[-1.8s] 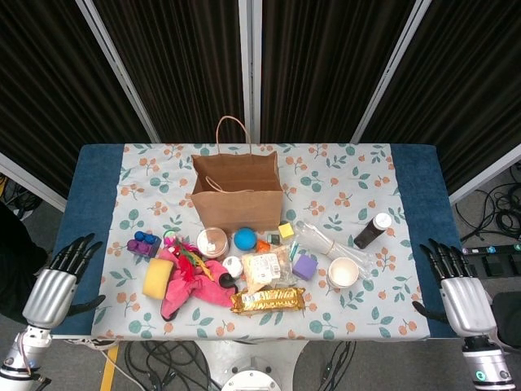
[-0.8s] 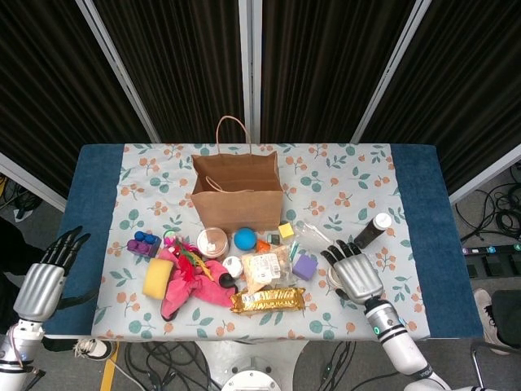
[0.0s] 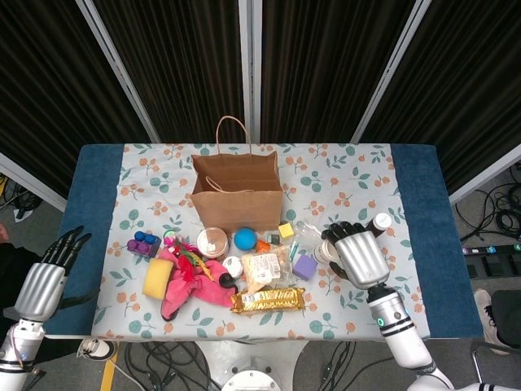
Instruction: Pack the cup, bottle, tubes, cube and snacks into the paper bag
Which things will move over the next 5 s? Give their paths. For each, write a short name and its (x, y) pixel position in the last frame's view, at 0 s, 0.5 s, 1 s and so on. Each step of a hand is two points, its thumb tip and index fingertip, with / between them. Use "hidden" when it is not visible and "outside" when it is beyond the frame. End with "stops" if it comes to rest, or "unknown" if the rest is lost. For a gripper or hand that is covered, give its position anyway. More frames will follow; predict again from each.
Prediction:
white paper cup: (332, 252) (307, 187) (261, 180) hidden hidden hidden hidden hidden hidden hidden hidden
left robot hand: (99, 291)/(91, 234) (93, 285)/(86, 226) (93, 274)/(81, 216) (92, 279)/(82, 219) (103, 285)/(95, 229) (107, 287)/(101, 232) (107, 288)/(103, 233) stops
right robot hand: (331, 264)/(322, 236) (308, 203)/(300, 171) (261, 195)/(251, 162) (262, 194)/(245, 138) (351, 216)/(337, 159) (379, 234)/(368, 186) (383, 246)/(374, 207) (376, 243)/(367, 208) (374, 239)/(368, 212) stops

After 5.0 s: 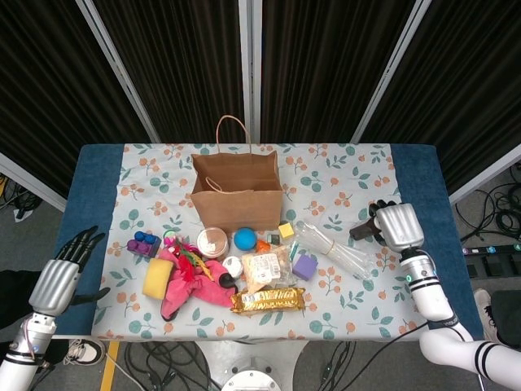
dark bottle with white cap: (369, 228) (363, 209) (325, 176) (262, 164) (236, 171) (235, 176) (236, 179) (226, 187) (224, 197) (225, 201) (225, 201)
left robot hand: (110, 288)/(106, 234) (110, 288)/(105, 233) (106, 286)/(99, 231) (98, 282)/(89, 226) (94, 279)/(83, 223) (93, 277)/(81, 221) (90, 275)/(77, 219) (90, 274)/(77, 218) (92, 275)/(79, 218) (96, 277)/(84, 220) (100, 279)/(90, 222)
right robot hand: (374, 235)/(370, 213) (371, 219)/(367, 195) (336, 190)/(330, 162) (274, 177)/(262, 147) (245, 181)/(232, 151) (244, 183)/(230, 153) (246, 186)/(232, 156) (245, 185)/(229, 154) (245, 185)/(228, 149) (277, 210)/(267, 170) (330, 251)/(331, 210)

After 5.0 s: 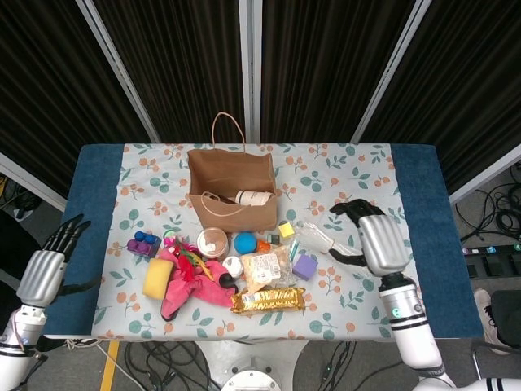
bundle of clear plastic tubes: (334, 249) (334, 249) (334, 249) (333, 248) (338, 205) (296, 168) (232, 160) (205, 158) (214, 174) (216, 178) (216, 178)
left robot hand: (100, 279)/(90, 222) (100, 282)/(90, 227) (98, 283)/(87, 227) (97, 283)/(86, 227) (98, 282)/(89, 227) (94, 282)/(84, 225) (88, 280)/(77, 223) (84, 277)/(73, 220) (84, 276)/(72, 219) (90, 279)/(81, 221) (95, 280)/(86, 222)
right robot hand: (330, 251)/(331, 210) (352, 252)/(371, 205) (331, 251)/(348, 211) (321, 252)/(330, 228) (329, 214)/(337, 192) (287, 179)/(287, 152) (225, 171)/(221, 143) (203, 170)/(204, 145) (200, 183)/(202, 131) (224, 187)/(223, 123) (276, 221)/(269, 173)

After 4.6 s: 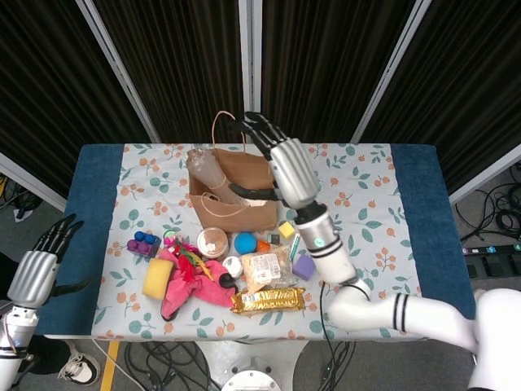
purple cube: (304, 267) (304, 267) (304, 267) (304, 267) (304, 267) (308, 264) (292, 212) (271, 187) (260, 200) (258, 204) (258, 204)
right robot hand: (230, 187)/(229, 122) (288, 230)/(279, 185) (331, 269)/(317, 239) (318, 276)/(302, 247) (313, 280)/(297, 253) (315, 277)/(301, 252) (299, 229)/(288, 199) (263, 192)/(251, 143) (268, 197)/(259, 133) (312, 236)/(305, 178) (296, 275)/(281, 226)

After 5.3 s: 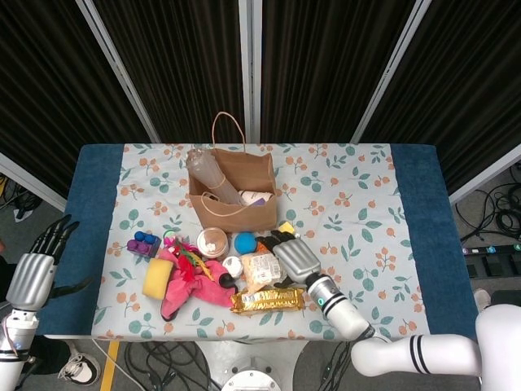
clear snack bag with white label: (267, 270) (265, 270) (266, 262) (247, 209) (231, 172) (222, 185) (221, 203) stops
left robot hand: (92, 278)/(79, 222) (90, 278)/(76, 222) (89, 279)/(74, 222) (95, 279)/(83, 223) (92, 278)/(80, 222) (90, 278)/(77, 222) (92, 279)/(80, 222) (94, 278)/(83, 222) (91, 278)/(78, 222) (87, 279)/(73, 224) (82, 280)/(69, 225)
right robot hand: (274, 285)/(256, 239) (265, 285)/(252, 253) (265, 271)/(258, 245) (253, 226)/(241, 191) (233, 186)/(230, 152) (223, 178)/(221, 129) (255, 197)/(249, 139) (310, 256)/(297, 212) (309, 309)/(289, 274) (293, 320)/(272, 289) (287, 317)/(266, 286)

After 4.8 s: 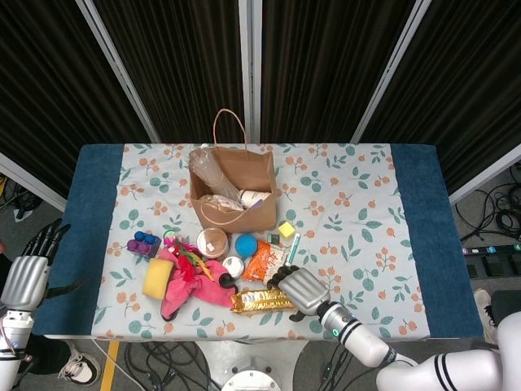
gold foil snack pack: (268, 300) (268, 300) (267, 301) (269, 302) (264, 281) (256, 196) (236, 162) (227, 165) (243, 161) (243, 175) (236, 192)
left robot hand: (83, 280)/(70, 225) (81, 280)/(67, 226) (81, 280)/(66, 226) (81, 281)/(66, 227) (85, 282)/(71, 227) (91, 285)/(80, 229) (93, 284)/(82, 228) (90, 283)/(79, 226) (92, 279)/(78, 223) (92, 278)/(78, 221) (95, 278)/(82, 222)
right robot hand: (290, 318)/(269, 287) (284, 316)/(264, 284) (282, 315)/(263, 284) (280, 313)/(266, 288) (274, 295)/(264, 266) (268, 218)/(263, 182) (239, 183)/(223, 155) (221, 182)/(199, 168) (233, 177)/(213, 157) (230, 178)/(210, 152) (261, 186)/(237, 150)

